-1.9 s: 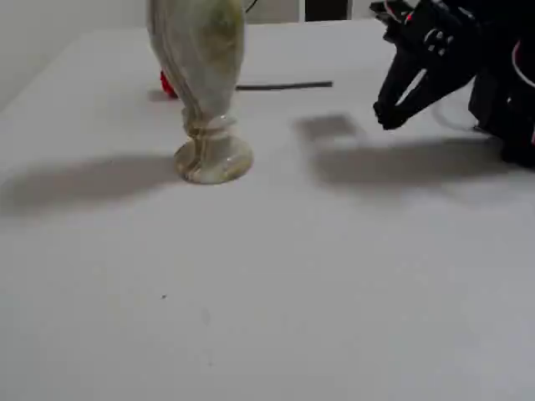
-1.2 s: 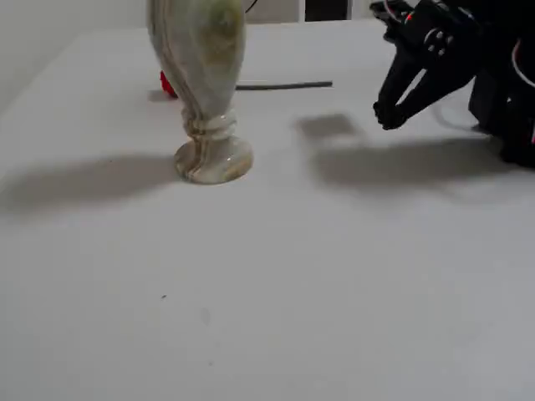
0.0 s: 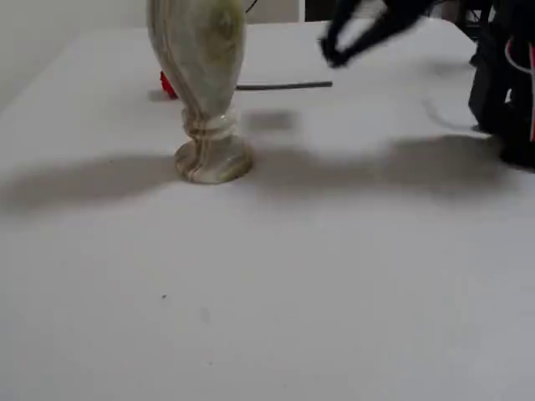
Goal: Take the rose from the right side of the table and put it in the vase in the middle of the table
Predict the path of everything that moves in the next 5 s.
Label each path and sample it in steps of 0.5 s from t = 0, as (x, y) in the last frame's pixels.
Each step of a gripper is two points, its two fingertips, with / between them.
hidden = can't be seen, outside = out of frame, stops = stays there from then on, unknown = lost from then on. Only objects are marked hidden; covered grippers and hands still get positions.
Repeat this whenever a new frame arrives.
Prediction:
red rose with stem: (246, 86) (246, 86) (246, 86) (246, 86) (246, 86) (244, 86) (243, 84) (238, 59) hidden hidden hidden
black robot gripper: (326, 58)/(332, 67) (233, 48)/(239, 55) (220, 58)/(233, 66) (206, 69)/(227, 76) (203, 81)/(224, 86) (208, 87)/(219, 91) (210, 85)/(215, 90) (206, 61)/(211, 66) outside outside outside

